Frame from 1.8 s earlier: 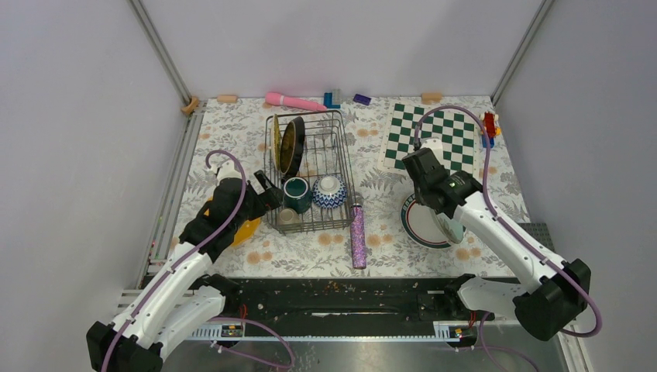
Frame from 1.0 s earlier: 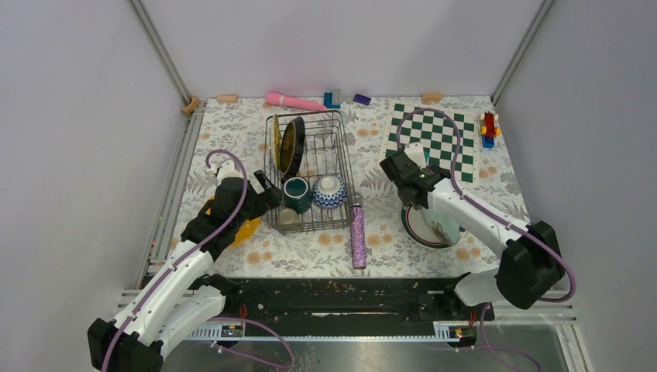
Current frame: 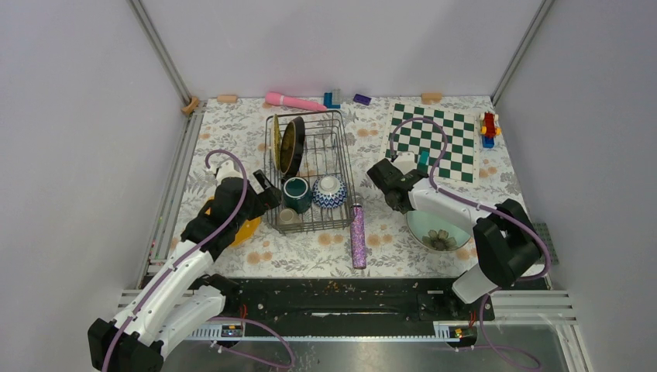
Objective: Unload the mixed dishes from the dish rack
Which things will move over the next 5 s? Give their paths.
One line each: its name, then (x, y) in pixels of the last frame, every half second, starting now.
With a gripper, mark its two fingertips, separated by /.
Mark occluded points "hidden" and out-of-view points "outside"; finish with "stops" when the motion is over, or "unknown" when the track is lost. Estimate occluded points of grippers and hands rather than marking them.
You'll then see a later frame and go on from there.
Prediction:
robot's left gripper: (254, 204)/(280, 191) (253, 204)/(279, 192) (251, 204)/(276, 191) (255, 175)/(282, 163) (287, 145)/(317, 141) (288, 145)/(312, 145) (289, 147)/(305, 147) (287, 144)/(298, 144) (284, 142)/(290, 142) (282, 138)/(287, 139) (277, 127)/(282, 127)
robot's right gripper: (406, 203)/(416, 203) (401, 203)/(421, 202) (394, 189)/(425, 193) (395, 189)/(424, 193) (399, 192)/(429, 196) (402, 192)/(433, 197) stops

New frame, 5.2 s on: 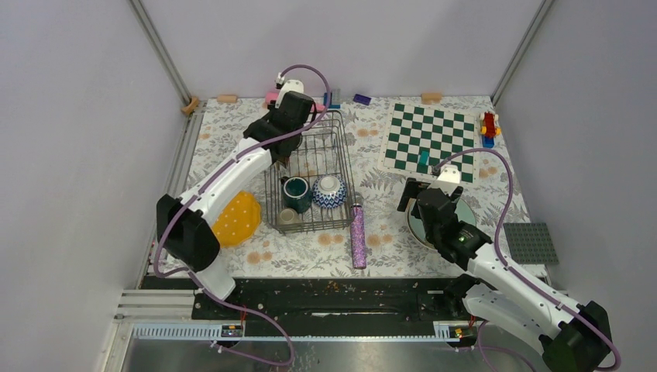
red-rimmed cream plate: (285, 135) (291, 135) (325, 177) (342, 206) (344, 207) (371, 205) (406, 202) (441, 199) (443, 209) (444, 211) (445, 216)
robot's left gripper: (276, 128)/(281, 128) (274, 134)/(280, 133) (313, 177)/(317, 179) (326, 190)/(328, 194) (322, 179)/(331, 198) (285, 158)/(311, 165) (259, 161)/(290, 158) stops
robot's right gripper: (405, 192)/(435, 197) (401, 191)/(430, 196) (366, 198)/(389, 193) (357, 218)/(366, 207) (360, 222)/(362, 218) (375, 217)/(380, 215) (425, 206)/(430, 209) (441, 217)/(445, 221) (440, 226)/(444, 231) (439, 227)/(443, 233) (439, 229)/(445, 239)

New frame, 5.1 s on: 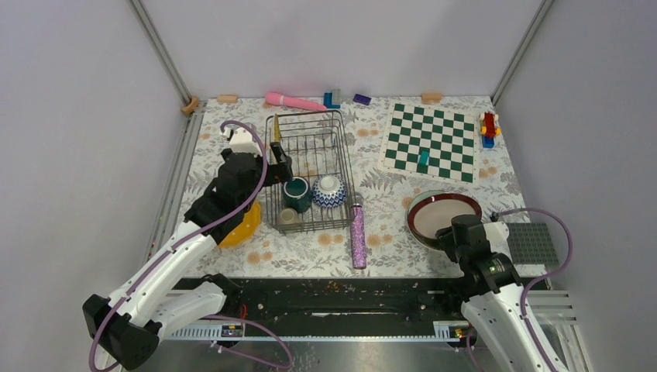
robot's left gripper: (258, 162)/(290, 158) (257, 162)/(289, 158) (256, 162)/(288, 158) (257, 159)/(288, 153) (254, 142)/(282, 135) (265, 137)/(278, 135) (269, 137)/(273, 137) (269, 138)/(270, 138) (270, 139)/(272, 139) (267, 134)/(269, 134) (267, 135)/(268, 135)
robot's right gripper: (439, 231)/(446, 241) (440, 238)/(449, 250) (441, 234)/(452, 250) (442, 219)/(463, 241) (436, 205)/(460, 222) (435, 203)/(460, 218) stops

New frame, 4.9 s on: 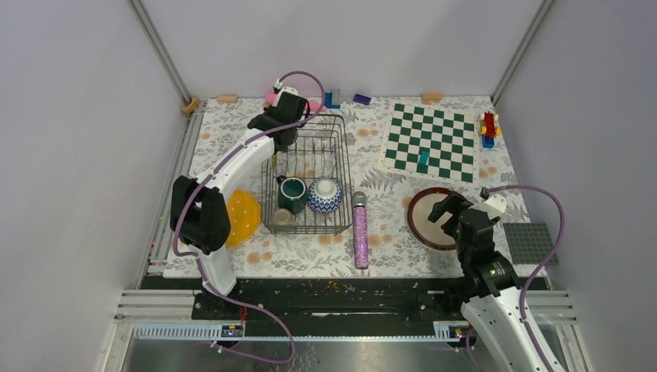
yellow woven plate: (276, 141) hidden hidden (288, 134) (304, 146) (336, 171) (354, 187) (356, 193) (362, 195) (387, 194) (426, 203)
robot's left gripper: (267, 135)/(268, 135) (262, 133)/(264, 133) (261, 131)/(263, 131) (254, 117)/(255, 117) (304, 150)/(306, 151) (335, 172)/(336, 173) (339, 178)/(340, 179) (343, 185)/(344, 186) (330, 179)/(345, 188) (285, 162)/(313, 163) (262, 168)/(293, 164)
robot's right gripper: (436, 204)/(462, 218) (436, 204)/(463, 218) (436, 204)/(463, 218) (434, 204)/(461, 217) (413, 201)/(437, 207) (382, 203)/(398, 196) (377, 199)/(387, 193) (378, 193)/(378, 193) (382, 196)/(382, 196) (406, 196)/(407, 197) (442, 211)/(443, 211)

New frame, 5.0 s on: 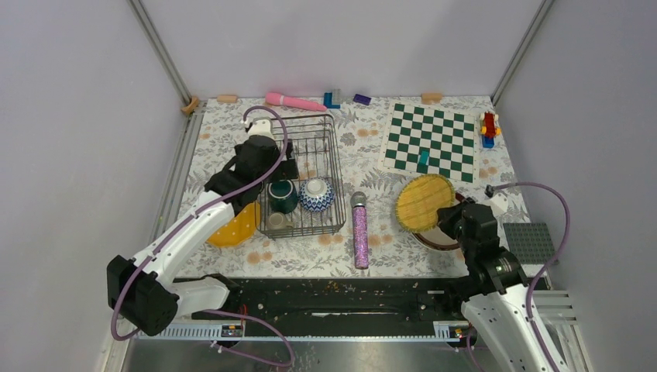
yellow woven plate: (425, 202) (444, 213) (447, 216) (441, 217) stops
dark green mug: (281, 194) (281, 194) (281, 194) (281, 194) (281, 194) (281, 194) (282, 194) (283, 195) (283, 195) (280, 191) (297, 182)
robot's left gripper: (263, 167)/(294, 164) (260, 169)/(292, 166) (260, 169)/(291, 166) (260, 170)/(291, 167) (260, 170)/(291, 167) (263, 177)/(294, 175) (267, 185)/(297, 184) (267, 192)/(296, 191) (269, 194)/(295, 193) (265, 189)/(292, 188) (283, 165)/(308, 168)
robot's right gripper: (440, 210)/(441, 211) (461, 223)/(461, 223) (459, 223)/(461, 225) (455, 224)/(464, 233) (448, 221)/(468, 240) (439, 206)/(463, 224) (433, 204)/(459, 218) (432, 204)/(459, 218) (432, 205)/(459, 218) (432, 202)/(458, 216) (415, 196)/(440, 203)

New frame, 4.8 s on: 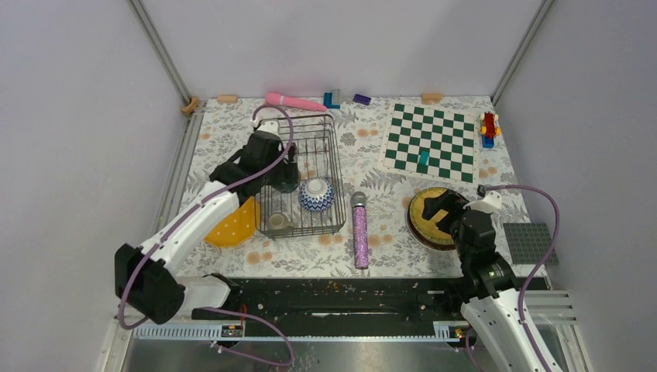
dark green mug: (284, 177) (317, 190) (335, 199) (340, 203) (342, 204) (347, 205) (367, 211) (398, 203) (401, 201) (395, 194) (393, 191)
robot's left gripper: (269, 173)/(296, 172) (314, 178)/(329, 192) (333, 189)/(335, 213) (338, 192)/(339, 215) (340, 192)/(340, 215) (337, 190)/(342, 214) (312, 175)/(330, 195) (291, 169)/(318, 179) (280, 177)/(309, 181) stops
robot's right gripper: (426, 199)/(451, 210) (396, 196)/(415, 192) (373, 187)/(379, 181) (351, 185)/(351, 178) (348, 182)/(348, 181) (352, 183)/(352, 182) (377, 194)/(380, 193) (398, 184)/(403, 184) (394, 185)/(399, 184) (387, 180)/(392, 179) (388, 177)/(392, 176)

